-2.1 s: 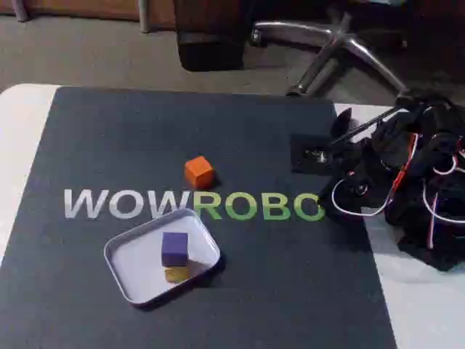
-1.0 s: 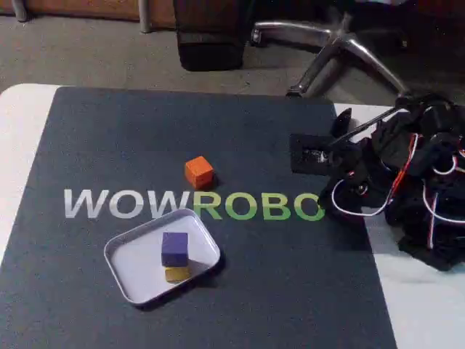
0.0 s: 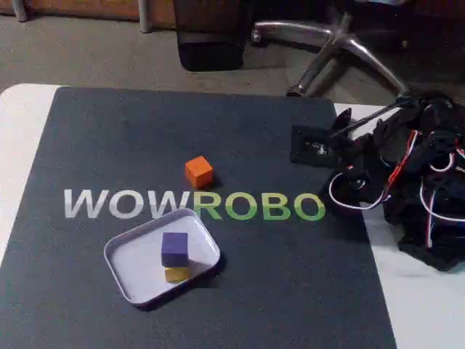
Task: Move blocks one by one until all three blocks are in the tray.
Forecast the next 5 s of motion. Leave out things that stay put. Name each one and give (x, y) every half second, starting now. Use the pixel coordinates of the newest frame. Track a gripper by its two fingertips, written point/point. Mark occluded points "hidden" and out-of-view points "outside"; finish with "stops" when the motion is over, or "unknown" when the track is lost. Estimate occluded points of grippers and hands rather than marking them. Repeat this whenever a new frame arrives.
gripper: (321, 201)/(321, 201) (314, 208)/(314, 208) (313, 169)/(316, 176) (257, 160)/(255, 170) (228, 147)/(220, 159) (201, 144)/(187, 160) (208, 143)/(191, 166) (210, 151)/(194, 177) (212, 160)/(197, 185) (203, 165)/(188, 190) (201, 166)/(194, 178)

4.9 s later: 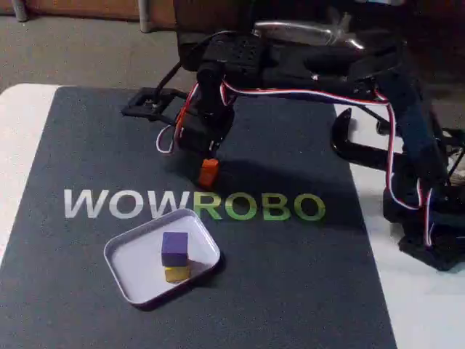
orange cube: (205, 172) (195, 177) (185, 181) (177, 186) (178, 195) (179, 204) (169, 221) (158, 240) stops
gripper: (201, 166)/(193, 180) (191, 161)/(184, 174) (175, 153)/(172, 168) (171, 180)/(174, 197) (181, 193)/(186, 209) (168, 201)/(174, 219) (167, 200)/(180, 241) (175, 184)/(184, 228) (256, 182)/(277, 225) (314, 208)/(340, 251) (325, 242)/(328, 246)

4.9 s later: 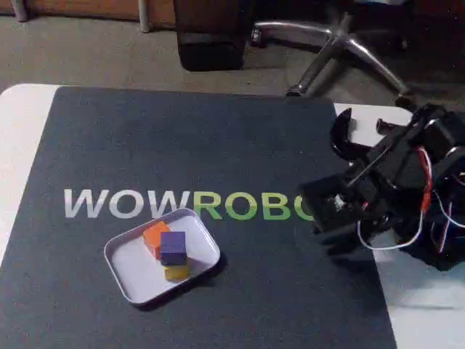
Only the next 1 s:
gripper: (319, 238)/(330, 254) (337, 254)/(337, 254) (334, 250)/(334, 250)

